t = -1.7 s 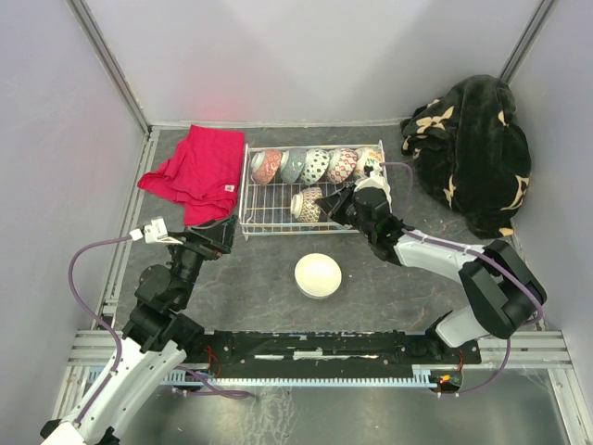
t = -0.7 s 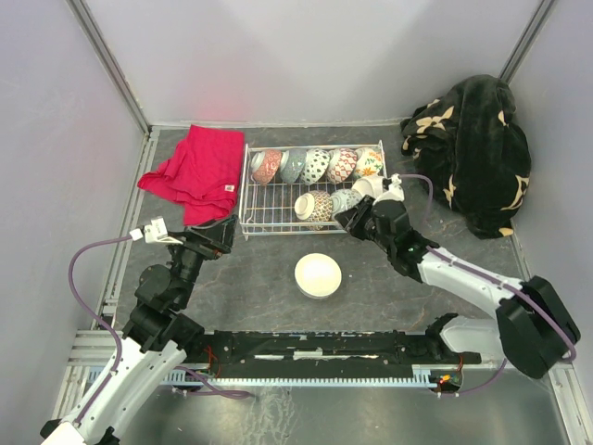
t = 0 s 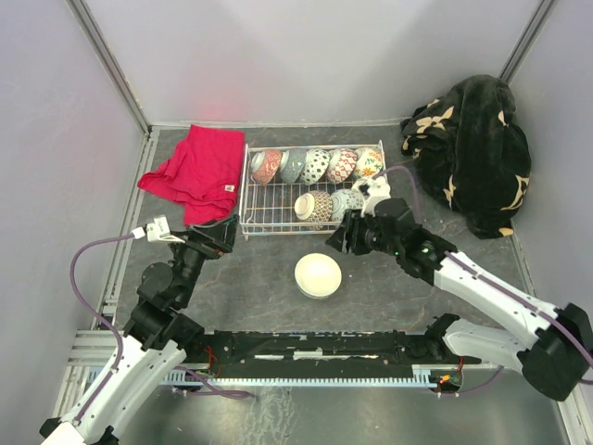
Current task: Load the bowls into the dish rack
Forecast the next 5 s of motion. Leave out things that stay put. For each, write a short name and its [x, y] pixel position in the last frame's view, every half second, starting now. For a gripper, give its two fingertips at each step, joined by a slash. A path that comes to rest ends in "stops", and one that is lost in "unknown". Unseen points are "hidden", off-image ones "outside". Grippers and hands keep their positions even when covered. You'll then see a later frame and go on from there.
cream bowl with pale outside: [318, 275] [318, 275] [318, 275] [318, 275] [318, 275] [318, 275] [318, 275] [317, 274] [313, 268] [306, 259] [289, 231]
robot's right gripper: [326, 241]/[338, 240] [324, 254]/[337, 249] [321, 228]/[339, 223] [308, 239]/[324, 233] [299, 256]/[313, 248] [294, 269]/[307, 258] [291, 283]/[302, 271] [294, 285]/[297, 281] [297, 280]/[297, 280] [298, 270]/[298, 270] [283, 223]/[283, 223]

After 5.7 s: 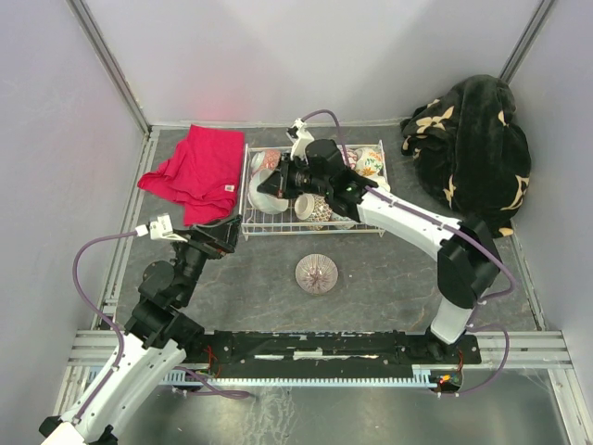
robot's right gripper: [260, 187]/[260, 187] [260, 185]/[260, 185] [268, 192]/[268, 192] [270, 194]/[270, 194] [266, 193]/[266, 193] [262, 195]/[262, 195] [263, 196]/[263, 196] [264, 198]/[264, 198] [266, 199]/[266, 199] [271, 199]/[271, 199] [273, 200]/[273, 200]

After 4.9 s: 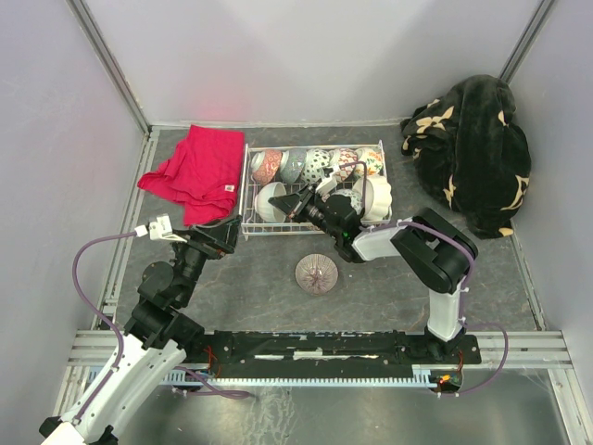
cream bowl with pale outside: [271, 203] [279, 202] [282, 202] [280, 203] [276, 204] [269, 204] [263, 204] [262, 205] [264, 207] [271, 210] [280, 211]
brown patterned bowl: hidden hidden hidden hidden hidden hidden [313, 207] [315, 207] [318, 208] [323, 211] [325, 214]
robot's right gripper: [272, 200]/[272, 200] [279, 200]/[279, 200] [284, 201]/[284, 201] [273, 205]/[273, 205] [264, 206]/[264, 206] [260, 204]/[260, 204] [259, 204]/[259, 204] [259, 204]/[259, 204] [265, 206]/[265, 206] [274, 210]/[274, 210] [275, 212]/[276, 212]

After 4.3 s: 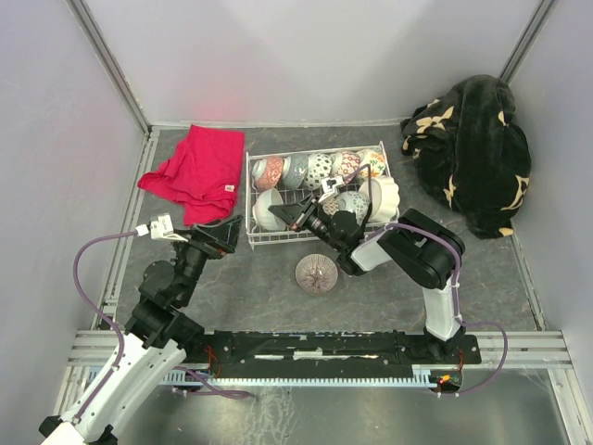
cream bowl with pale outside: [269, 210] [277, 211] [281, 213] [276, 217] [273, 218] hidden hidden hidden hidden hidden hidden
robot's right gripper: [271, 209]/[271, 209] [275, 209]/[275, 210] [275, 221]/[280, 221] [274, 226]/[285, 223] [261, 235]/[270, 228] [262, 243]/[270, 235] [264, 240]/[268, 235] [259, 241]/[267, 233] [253, 228]/[262, 219] [258, 234]/[266, 226] [260, 233]/[267, 227]

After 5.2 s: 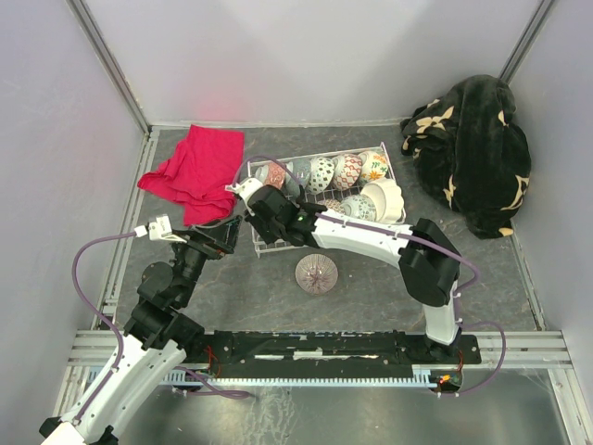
cream bowl with pale outside: hidden hidden [285, 208] [274, 209] [277, 209] [282, 208] [287, 200] [282, 196] [280, 202] [279, 208] [279, 211]
robot's left gripper: [219, 219]/[238, 215] [219, 219]/[238, 215] [219, 219]/[238, 215] [219, 219]/[238, 215] [219, 219]/[239, 215] [229, 222]/[251, 215] [236, 226]/[255, 220] [247, 221]/[252, 219] [251, 212]/[251, 212] [250, 207]/[250, 207] [250, 206]/[250, 206]
robot's right gripper: [262, 230]/[265, 227] [262, 228]/[262, 228] [271, 210]/[271, 210] [265, 206]/[265, 206] [272, 206]/[272, 206] [276, 203]/[276, 203] [283, 193]/[283, 193] [281, 189]/[281, 189] [279, 193]/[279, 193] [274, 208]/[274, 208] [273, 208]/[273, 208]

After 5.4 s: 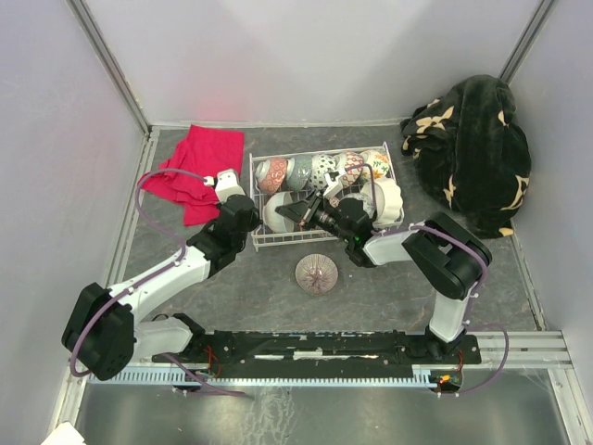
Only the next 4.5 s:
robot's right gripper: [278, 209]/[278, 209] [281, 211]/[281, 211] [280, 211]/[280, 211] [271, 212]/[271, 212] [275, 212]/[275, 212] [277, 213]/[277, 213] [276, 214]/[278, 215] [279, 235]/[285, 234] [265, 229]/[274, 223] [265, 240]/[273, 234]

